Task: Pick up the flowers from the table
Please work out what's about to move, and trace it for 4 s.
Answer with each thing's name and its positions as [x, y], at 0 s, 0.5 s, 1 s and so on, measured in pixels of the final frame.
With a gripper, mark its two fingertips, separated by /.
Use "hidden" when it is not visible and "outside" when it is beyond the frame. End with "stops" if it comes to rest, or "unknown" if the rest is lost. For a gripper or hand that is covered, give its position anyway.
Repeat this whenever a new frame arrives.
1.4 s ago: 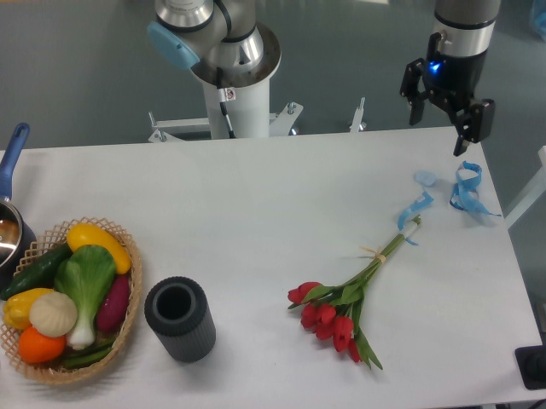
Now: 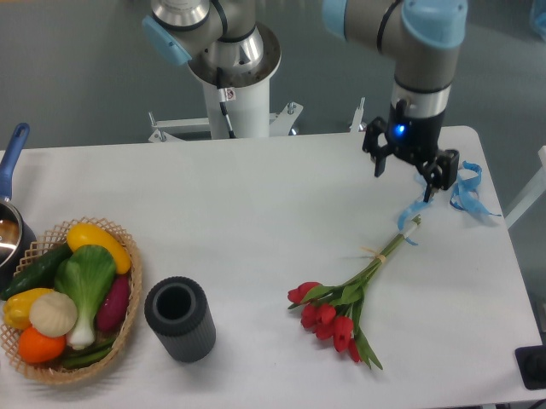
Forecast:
bouquet of red tulips: [352, 297] [352, 297] [352, 297] [352, 297] [352, 297] [352, 297] [358, 303] [368, 306] [361, 300]
gripper: [422, 198]/[377, 175] [412, 244]/[368, 221] [417, 285]/[374, 261] [407, 307]/[366, 281] [387, 299]/[349, 272] [374, 298]/[346, 278] [369, 295]/[359, 288] [384, 295]/[378, 291] [376, 287]/[368, 284]

